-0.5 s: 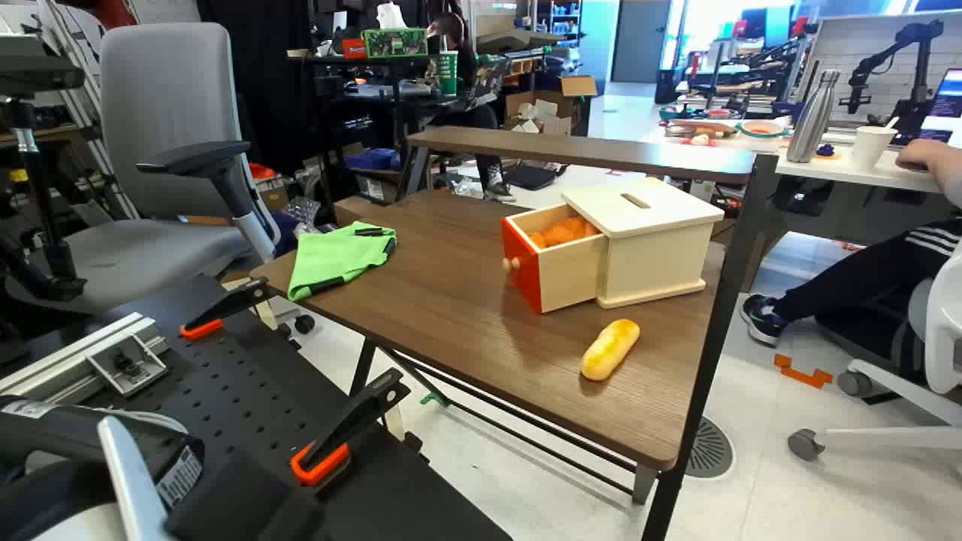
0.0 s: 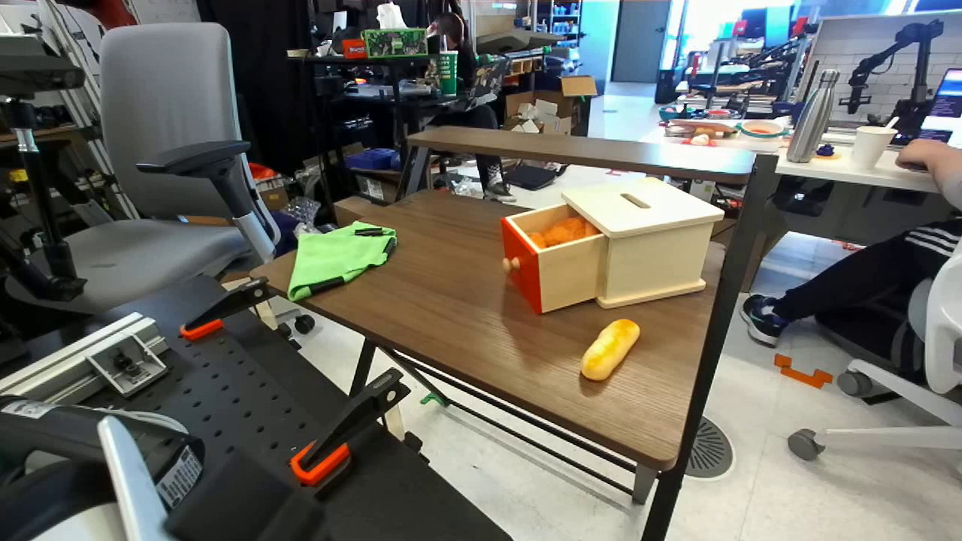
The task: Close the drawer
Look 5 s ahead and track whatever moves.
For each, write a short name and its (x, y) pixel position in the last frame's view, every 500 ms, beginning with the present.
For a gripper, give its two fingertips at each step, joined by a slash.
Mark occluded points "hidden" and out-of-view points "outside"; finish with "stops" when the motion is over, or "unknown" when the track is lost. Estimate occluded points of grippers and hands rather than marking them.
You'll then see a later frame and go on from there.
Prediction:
wooden drawer with red front: (559, 257) (559, 257) (559, 257) (559, 257) (559, 257) (559, 257) (559, 257) (560, 257) (567, 255) (583, 250) (603, 246)
gripper: outside outside outside (393, 82)/(364, 74) (425, 195)/(400, 174) (463, 238)/(439, 212) (493, 263)/(466, 236) (514, 269)/(487, 243) (526, 265)/(501, 237) (548, 252)/(523, 224) (575, 255)/(548, 227)

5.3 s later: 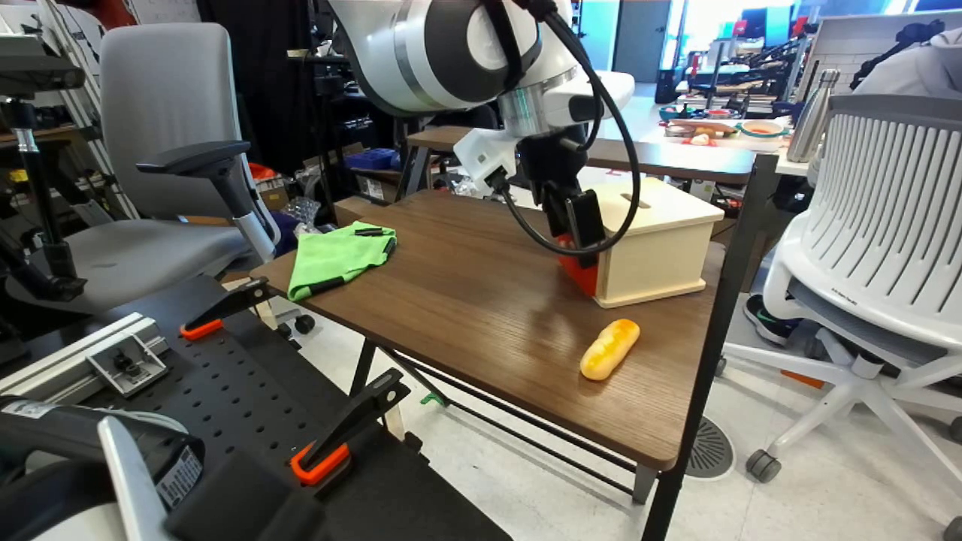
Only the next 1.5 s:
gripper: (588, 264)/(560, 236) (597, 263)/(568, 235) (597, 261)/(568, 233) (562, 270)/(534, 242)

